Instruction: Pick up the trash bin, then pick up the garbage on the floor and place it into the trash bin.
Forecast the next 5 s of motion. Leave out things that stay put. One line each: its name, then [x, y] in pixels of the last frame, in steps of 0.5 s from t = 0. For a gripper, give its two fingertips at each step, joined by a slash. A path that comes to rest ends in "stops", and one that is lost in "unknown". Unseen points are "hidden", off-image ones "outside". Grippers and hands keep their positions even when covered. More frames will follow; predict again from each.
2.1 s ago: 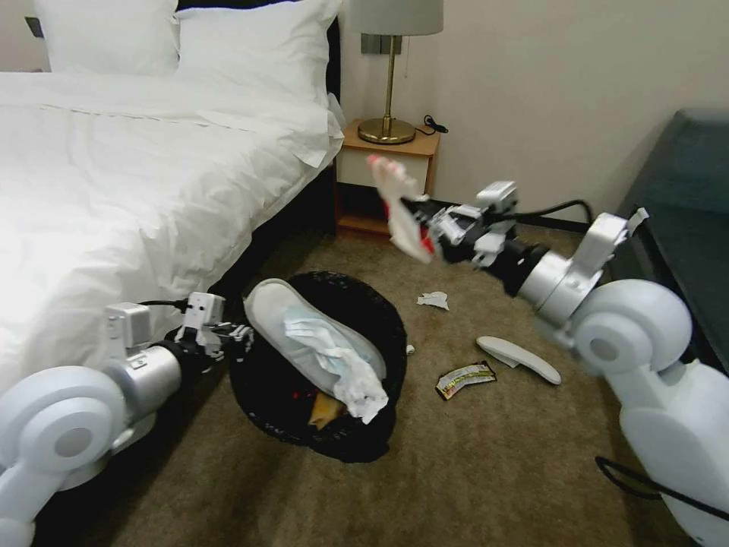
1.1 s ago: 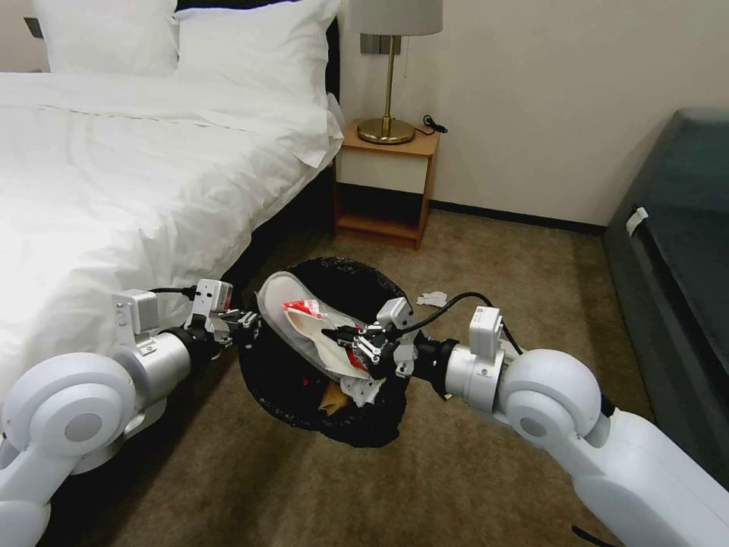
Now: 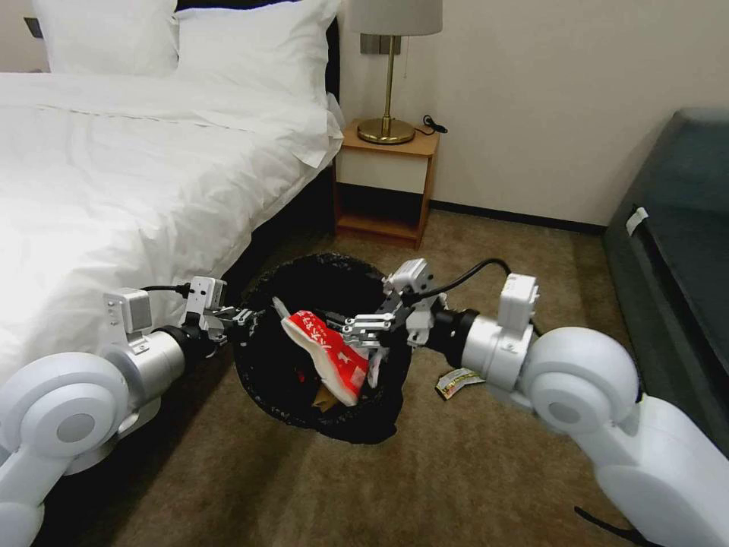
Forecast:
black lined trash bin: [323, 346] [317, 348] [311, 343] [305, 338] [300, 334] [302, 336] [305, 339] [309, 342] [310, 342] [309, 340] [303, 329]
red and white paper bag: [328, 353] [319, 354] [313, 351] [307, 348] [301, 344] [303, 347] [305, 349] [307, 352] [308, 352] [306, 350] [302, 339]
white slipper: hidden hidden hidden hidden [519, 359] [523, 371] [530, 385] [534, 400] [536, 416] [543, 438] [545, 440]
yellow snack wrapper: [466, 379] [466, 379] [466, 379] [466, 379] [466, 379] [468, 393] [473, 409] [475, 425] [476, 445] [481, 471] [482, 472]
plastic bottle with green label: hidden [398, 334] [398, 334] [398, 334] [398, 334] [399, 345] [401, 358] [400, 373] [397, 390] [396, 408] [396, 410]
robot's left gripper: [269, 306]/[270, 306] [263, 309]/[264, 310] [253, 305]/[254, 305] [245, 301]/[246, 301] [243, 301]/[244, 301] [245, 302]/[246, 302] [246, 302]/[247, 303] [249, 304]/[250, 304] [250, 304]/[251, 304] [249, 302]/[250, 303] [241, 291]/[242, 291]
robot's right gripper: [349, 279]/[315, 311] [362, 238]/[315, 277] [437, 193]/[386, 208] [552, 254]/[497, 259] [579, 294]/[519, 296] [593, 300]/[532, 300] [589, 305]/[528, 306] [583, 309]/[522, 310] [577, 315]/[516, 317] [572, 318]/[512, 320] [568, 332]/[514, 343]

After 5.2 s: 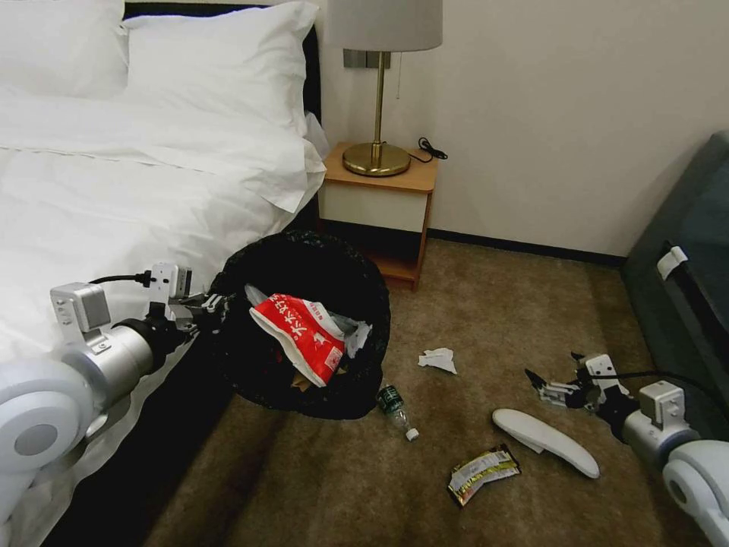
black lined trash bin: [301, 325] [301, 323] [302, 327] [303, 329] [303, 331] [304, 333] [307, 336] [310, 338] [313, 346] stops
red and white paper bag: [301, 335] [301, 334] [302, 338] [302, 340] [303, 342] [303, 344] [305, 347] [308, 349] [310, 357] stops
white slipper: [546, 441] [546, 441] [546, 441] [546, 441] [546, 441] [546, 441] [543, 425] [541, 409] [537, 372] [509, 278] [418, 208]
robot's left gripper: [241, 289]/[242, 289] [239, 286]/[240, 286] [240, 289]/[242, 289] [242, 291]/[243, 291] [243, 295]/[244, 295] [244, 296]/[245, 297] [245, 297]/[246, 297] [248, 299]/[249, 299] [251, 306]/[252, 306] [254, 314]/[255, 315] [255, 311]/[256, 311]
robot's right gripper: [571, 352]/[524, 367] [561, 384]/[522, 401] [557, 410]/[522, 430] [556, 428]/[524, 448] [560, 433]/[527, 452] [564, 431]/[530, 447] [548, 424]/[528, 433] [537, 410]/[536, 411] [544, 380]/[543, 380] [521, 283]/[520, 283] [427, 180]/[426, 180]

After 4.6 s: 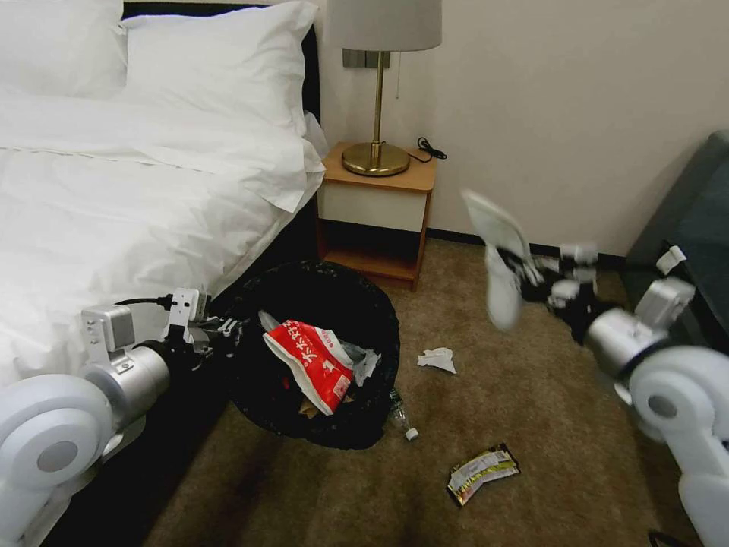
black lined trash bin: [313, 353] [316, 351] [316, 350] [313, 345] [309, 348] [310, 347] [312, 346] [308, 344] [304, 341] [300, 340] [295, 333]
red and white paper bag: [311, 362] [314, 360] [314, 360] [314, 358] [319, 353] [324, 343] [327, 340] [327, 328] [327, 317] [329, 308] [327, 298]
white slipper: [502, 256] [398, 196] [284, 264] [258, 313] [281, 339] [303, 346] [306, 341] [302, 334] [298, 327] [294, 323] [290, 316]
robot's left gripper: [254, 314]/[255, 314] [257, 311]/[258, 311] [258, 310]/[259, 311] [253, 306]/[254, 306] [252, 303]/[253, 303] [251, 302]/[252, 302] [252, 302]/[253, 302] [247, 300]/[248, 300] [245, 301]/[245, 301] [243, 303]/[243, 303] [236, 298]/[237, 298]
robot's right gripper: [505, 252]/[503, 252] [406, 188]/[405, 188] [275, 252]/[274, 253] [256, 311]/[255, 312] [285, 332]/[284, 333] [305, 327]/[305, 328] [319, 311]/[308, 321] [335, 285]/[303, 312] [340, 268]/[301, 299] [355, 224]/[313, 254] [439, 213]/[396, 225]

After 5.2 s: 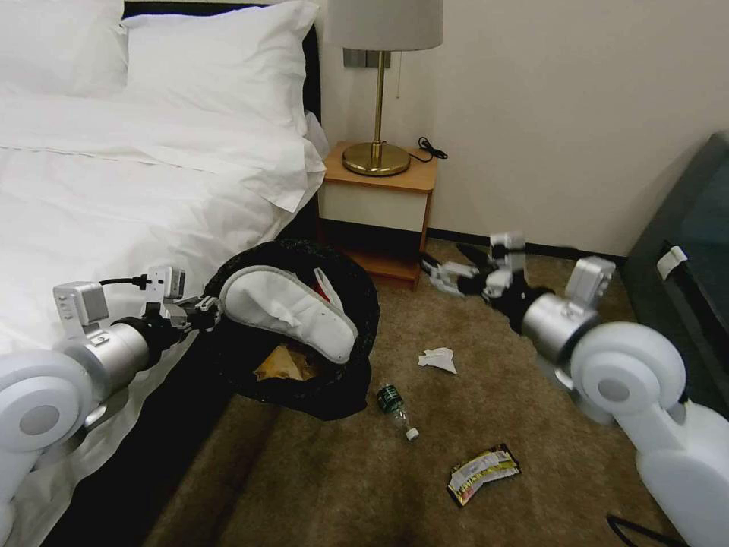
black lined trash bin: [293, 328] [297, 330] [299, 330] [301, 329] [303, 329] [305, 329] [306, 331] stops
red and white paper bag: [325, 293] [329, 292] [333, 292] [337, 292] [338, 292] [340, 292] stops
white slipper: [288, 311] [293, 312] [296, 312] [298, 311] [299, 311] [300, 311] [301, 313] stops
robot's right gripper: [462, 249]/[418, 255] [498, 339]/[454, 342] [518, 405]/[473, 402] [515, 448]/[471, 436] [501, 473]/[459, 453] [497, 468]/[460, 443] [507, 478]/[471, 448] [505, 485]/[472, 454] [503, 487]/[471, 457] [490, 476]/[475, 463] [483, 464]/[483, 464]

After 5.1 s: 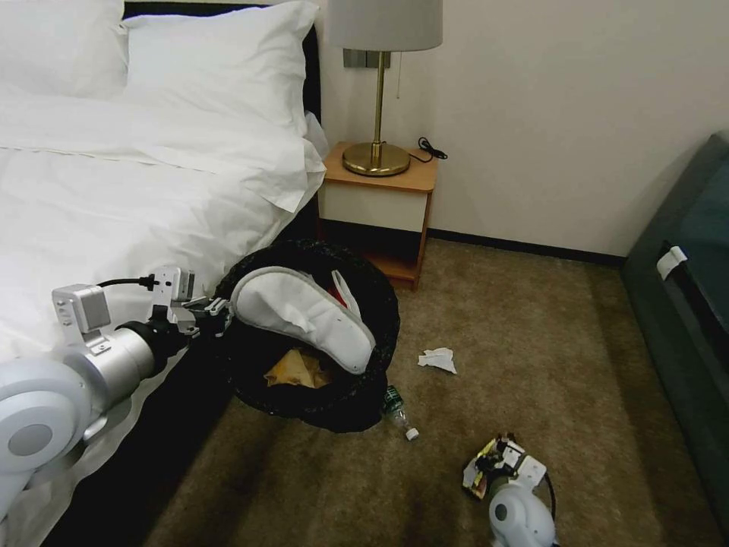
black lined trash bin: [308, 335] [307, 339] [306, 343] [306, 346] [308, 348] [308, 348] [308, 348] [306, 347] [302, 342] [301, 337] [290, 329]
red and white paper bag: [343, 296] [341, 300] [339, 305] hidden hidden hidden hidden [335, 308] [332, 303] [329, 300] [325, 295]
white slipper: [303, 317] [302, 320] [301, 324] [302, 326] [303, 327] [303, 329] [303, 332] [302, 330] [298, 325] [296, 320] [288, 313]
yellow snack wrapper: [490, 464] [470, 353] [450, 242] [381, 248] [316, 280] [316, 300] [317, 321] [317, 330] [315, 325] [312, 320] [302, 312]
robot's right gripper: [486, 461]/[486, 461] [507, 340]/[507, 340] [483, 243]/[483, 243] [375, 232]/[375, 232] [304, 284]/[304, 285] [311, 316]/[311, 317] [315, 335]/[315, 335] [311, 313]/[298, 328] [321, 277]/[283, 315] [334, 252]/[290, 293] [385, 170]/[336, 196]

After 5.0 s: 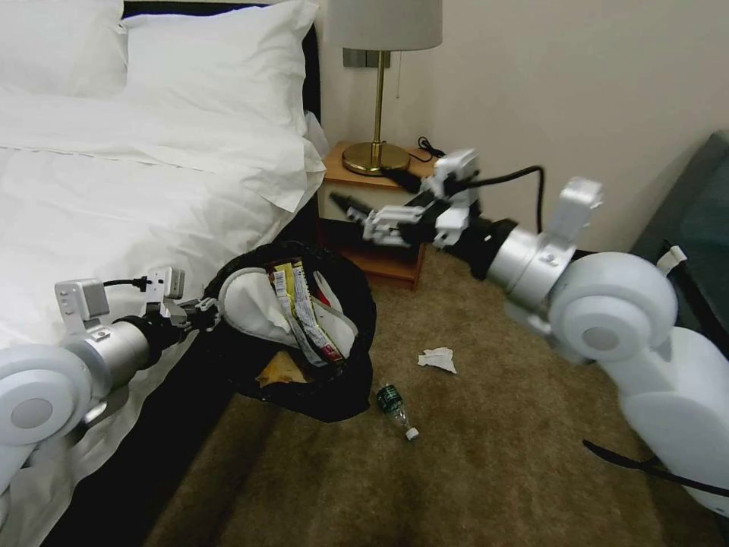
black lined trash bin: [290, 329] [287, 316] [284, 303] [284, 297] [287, 297] [289, 301] [290, 304] [290, 306] [289, 308] [295, 319] [306, 334]
red and white paper bag: [325, 295] [322, 281] [320, 268] [321, 262] [325, 262] [327, 266] [328, 268] [329, 269] [328, 271] [332, 282] [341, 296]
white slipper: [288, 313] [284, 300] [281, 287] [281, 281] [284, 281] [286, 283] [287, 285] [288, 287] [287, 290] [292, 300] [301, 313]
yellow snack wrapper: [302, 312] [299, 298] [297, 285] [298, 280] [301, 280] [303, 284] [304, 286] [305, 288] [304, 291] [308, 302] [318, 316]
plastic bottle with green label: [396, 410] [396, 410] [396, 410] [396, 410] [396, 410] [396, 410] [398, 402] [401, 393] [424, 345] [448, 254] [451, 183]
robot's left gripper: [233, 296]/[234, 296] [226, 287]/[227, 287] [223, 272]/[224, 272] [222, 261]/[223, 261] [226, 263]/[227, 263] [229, 265]/[230, 265] [231, 268]/[232, 267] [232, 269]/[233, 269] [231, 273]/[232, 273] [232, 279]/[233, 279] [254, 302]/[255, 302]
robot's right gripper: [385, 170]/[336, 196] [474, 188]/[427, 199] [461, 299]/[425, 309] [438, 350]/[408, 367] [412, 377]/[382, 392] [408, 389]/[379, 402] [407, 401]/[379, 413] [400, 399]/[387, 404] [410, 349]/[402, 352] [456, 261]/[446, 263] [399, 182]/[388, 187]

